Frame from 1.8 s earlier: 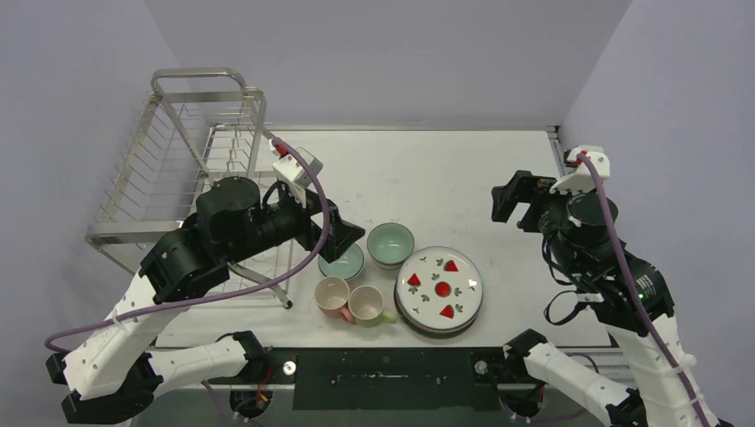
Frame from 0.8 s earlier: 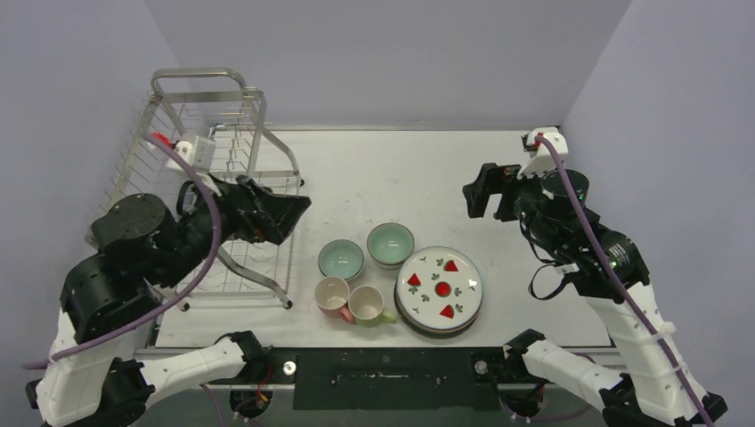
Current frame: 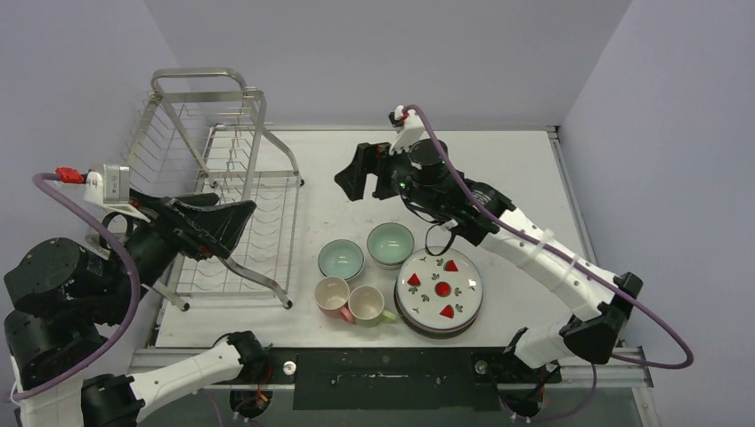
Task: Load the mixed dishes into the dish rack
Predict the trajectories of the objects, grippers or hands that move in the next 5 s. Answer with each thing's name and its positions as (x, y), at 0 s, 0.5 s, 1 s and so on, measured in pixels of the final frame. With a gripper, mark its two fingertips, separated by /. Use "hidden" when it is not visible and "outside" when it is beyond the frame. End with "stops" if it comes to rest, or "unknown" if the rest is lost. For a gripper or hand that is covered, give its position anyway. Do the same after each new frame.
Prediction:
two-tier metal dish rack: (203, 186) (203, 186) (203, 186) (203, 186) (203, 186) (203, 186) (204, 186) (217, 164) (229, 156) (237, 154) (240, 156)
robot's left gripper: (220, 192)/(257, 198) (228, 194)/(264, 210) (234, 197)/(269, 218) (237, 198)/(271, 221) (241, 200)/(275, 224) (241, 203)/(275, 227) (240, 202)/(275, 225) (241, 203)/(276, 226) (224, 203)/(265, 214) (197, 223)/(232, 215) (191, 242)/(208, 235)
robot's right gripper: (336, 178)/(372, 170) (275, 175)/(306, 170) (247, 270)/(264, 235) (250, 289)/(259, 249) (241, 290)/(249, 254) (240, 279)/(241, 272) (240, 278)/(243, 268) (259, 243)/(267, 235) (291, 222)/(299, 217) (297, 222)/(305, 218) (302, 221)/(310, 218)

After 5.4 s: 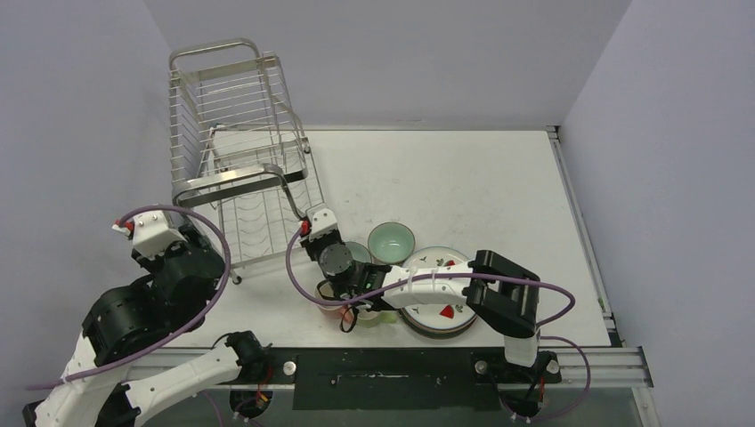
two-tier metal dish rack: (242, 157) (242, 157) (243, 157) (243, 157) (241, 152) (241, 143) (241, 143) (241, 143) (252, 141) (292, 129) (302, 130)
robot's left gripper: (183, 245)/(204, 236) (190, 237)/(208, 230) (196, 234)/(213, 228) (190, 235)/(205, 229) (190, 219)/(195, 216) (188, 207)/(194, 203) (189, 207)/(195, 204) (189, 208)/(195, 205) (193, 206)/(199, 203) (216, 174)/(223, 172) (210, 163)/(227, 156)
robot's right gripper: (307, 221)/(314, 218) (308, 222)/(315, 218) (310, 223)/(317, 220) (310, 224)/(317, 220) (314, 220)/(316, 219) (312, 235)/(326, 225) (305, 216)/(325, 190) (294, 217)/(303, 201) (300, 214)/(304, 205) (313, 218)/(319, 210) (301, 225)/(307, 218)

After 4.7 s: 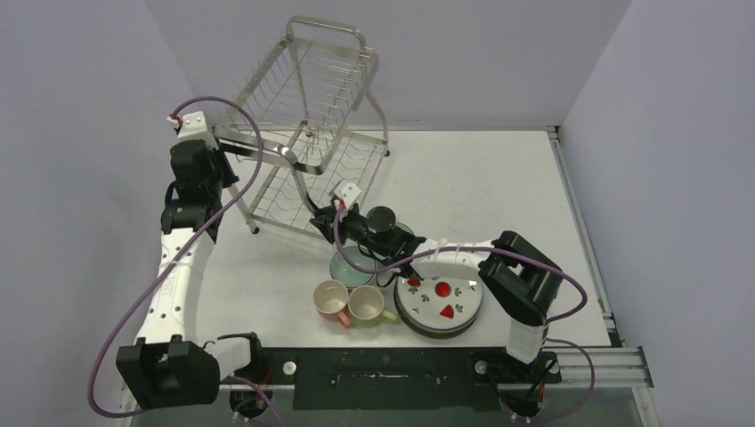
two-tier metal dish rack: (301, 129) (303, 130) (306, 132) (306, 132) (306, 132) (306, 132) (307, 131) (309, 130) (321, 134) (342, 140) (368, 139)
robot's left gripper: (219, 166)/(226, 164) (207, 178)/(229, 167) (209, 211)/(236, 196) (242, 236)/(271, 219) (287, 246)/(314, 236) (301, 233)/(327, 225) (317, 225)/(329, 221) (314, 225)/(324, 222) (311, 225)/(315, 224) (293, 222)/(307, 217) (301, 203)/(311, 199)
robot's right gripper: (311, 220)/(317, 213) (297, 229)/(306, 219) (298, 237)/(321, 208) (357, 188)/(390, 166) (389, 161)/(423, 150) (393, 149)/(422, 144) (383, 139)/(407, 135) (395, 133)/(399, 131) (410, 144)/(419, 142) (429, 170)/(439, 170) (449, 189)/(459, 190)

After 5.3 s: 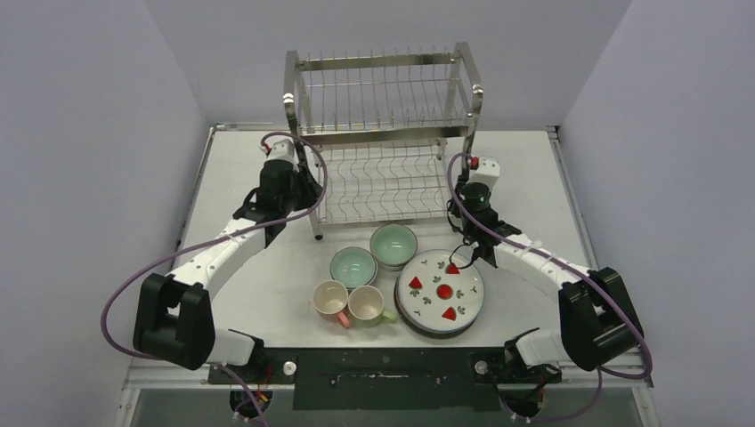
robot's left gripper: (309, 191)/(319, 188) (312, 180)/(322, 178) (308, 180)/(318, 177) (285, 192)/(310, 183) (272, 205)/(301, 193) (273, 224)/(307, 216) (287, 231)/(318, 226) (288, 232)/(320, 230) (288, 232)/(320, 231) (288, 232)/(320, 231) (298, 231)/(327, 231)
robot's right gripper: (459, 193)/(468, 194) (459, 189)/(468, 191) (454, 183)/(465, 185) (454, 174)/(486, 182) (472, 179)/(509, 191) (449, 215)/(487, 217) (415, 235)/(447, 230) (410, 234)/(431, 232) (409, 235)/(420, 235) stops

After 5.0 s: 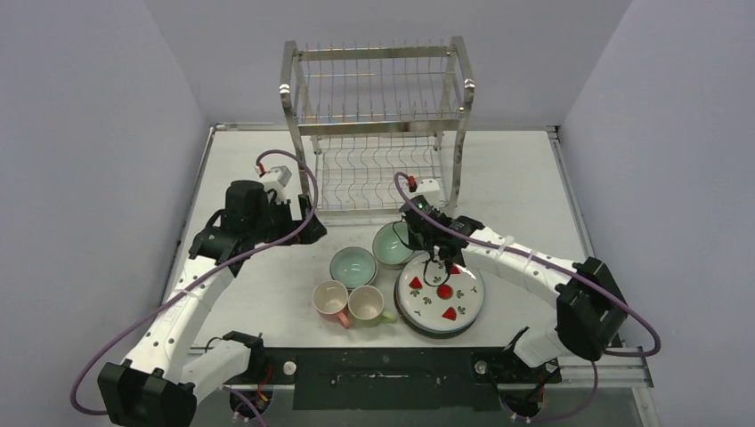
green bowl: (395, 243) (382, 238) (371, 243) (370, 242) (375, 238) (377, 237) (377, 238) (375, 238) (373, 239) (371, 241) (343, 244)
robot's left gripper: (295, 231)/(325, 230) (321, 226)/(346, 228) (340, 229)/(361, 229) (354, 232)/(367, 233) (359, 234)/(366, 234) (358, 235)/(365, 235) (362, 237)/(364, 237) (359, 237)/(361, 238) (357, 237)/(358, 237) (355, 239)/(357, 239) (324, 242)/(326, 243)
robot's right gripper: (414, 235)/(417, 235) (405, 225)/(408, 224) (395, 230)/(399, 229) (393, 229)/(396, 228) (399, 226)/(403, 224) (402, 224)/(406, 223) (401, 224)/(405, 223) (399, 225)/(404, 223) (396, 225)/(407, 221) (390, 223)/(419, 214) (436, 206)/(479, 202)

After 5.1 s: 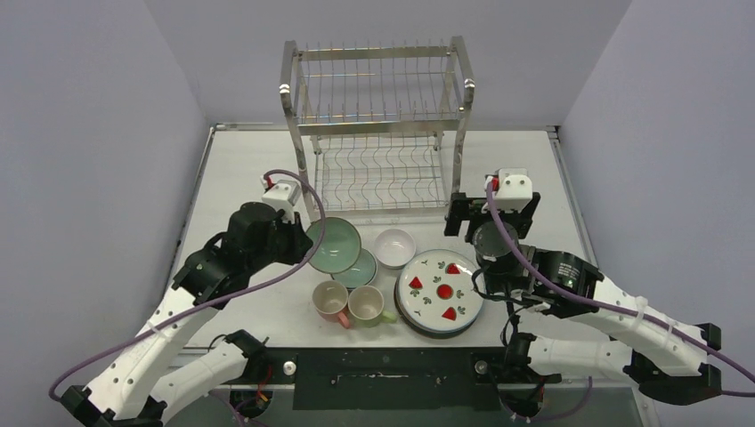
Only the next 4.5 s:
green bowl: (333, 245) (276, 229) (245, 224) (234, 223) (234, 223) (234, 223) (235, 224) (249, 222) (272, 219) (288, 217)
robot's left gripper: (308, 241)/(311, 241) (249, 229)/(251, 229) (208, 227)/(211, 227) (204, 228)/(207, 227) (204, 228)/(207, 227) (204, 228)/(207, 227) (206, 228)/(209, 227) (206, 228)/(210, 228) (239, 225)/(242, 225) (272, 214)/(275, 215)
robot's right gripper: (454, 200)/(499, 199) (481, 191)/(525, 195) (489, 199)/(530, 205) (487, 201)/(526, 210) (485, 201)/(523, 210) (483, 201)/(520, 210) (480, 200)/(517, 209) (479, 199)/(516, 208) (430, 206)/(460, 210) (376, 213)/(393, 212)

